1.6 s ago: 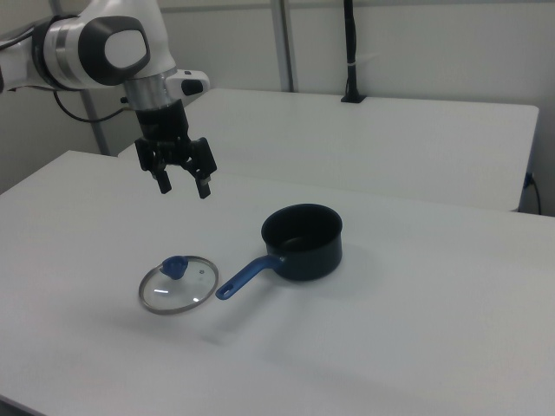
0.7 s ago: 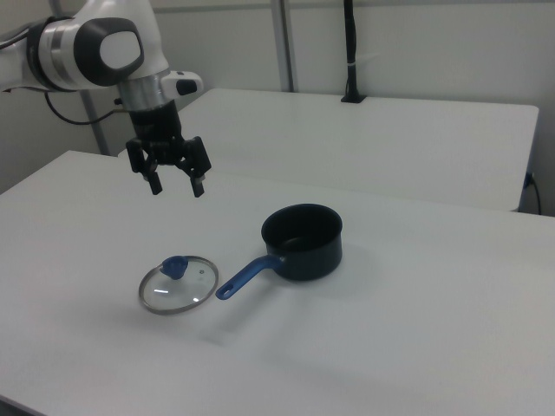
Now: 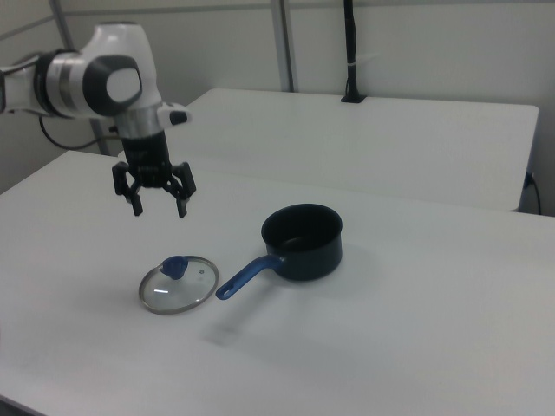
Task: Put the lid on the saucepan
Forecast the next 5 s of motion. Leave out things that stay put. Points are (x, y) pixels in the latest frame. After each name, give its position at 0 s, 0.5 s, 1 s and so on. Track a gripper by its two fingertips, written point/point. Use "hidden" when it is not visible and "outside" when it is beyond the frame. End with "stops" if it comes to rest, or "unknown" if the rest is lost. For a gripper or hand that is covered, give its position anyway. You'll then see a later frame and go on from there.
glass lid with blue knob: (179, 283) (179, 283) (179, 283) (179, 283) (179, 283) (179, 283) (179, 283) (179, 280) (176, 265) (187, 251) (221, 239)
gripper: (183, 216)/(142, 215) (190, 244)/(149, 244) (187, 260)/(148, 261) (190, 264)/(154, 265) (191, 269)/(156, 270) (193, 268)/(161, 270) (190, 270)/(164, 271) (190, 270)/(164, 271) (188, 258)/(163, 260) (179, 229)/(153, 231) (212, 202)/(186, 204)

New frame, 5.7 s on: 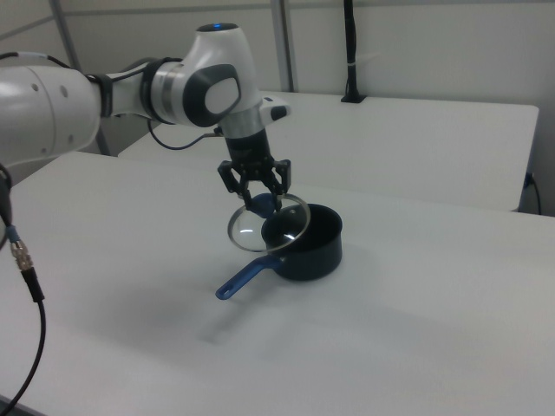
glass lid with blue knob: (269, 222) (276, 221) (283, 221) (290, 220) (295, 220) (300, 220) (302, 222) stops
gripper: (279, 209)/(253, 209) (297, 208)/(272, 207) (301, 209)/(276, 208) (301, 209)/(276, 207) (307, 212)/(283, 210) (312, 209)/(287, 208) (315, 211)/(291, 209) (315, 211)/(290, 210) (314, 213)/(289, 212) (311, 215)/(286, 214) (312, 223)/(285, 221)

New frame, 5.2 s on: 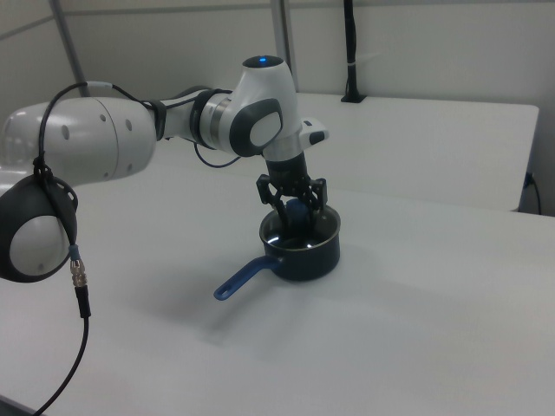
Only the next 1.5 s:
gripper: (314, 222)/(286, 220) (318, 216)/(280, 212) (278, 189)/(239, 183) (225, 183)/(187, 179)

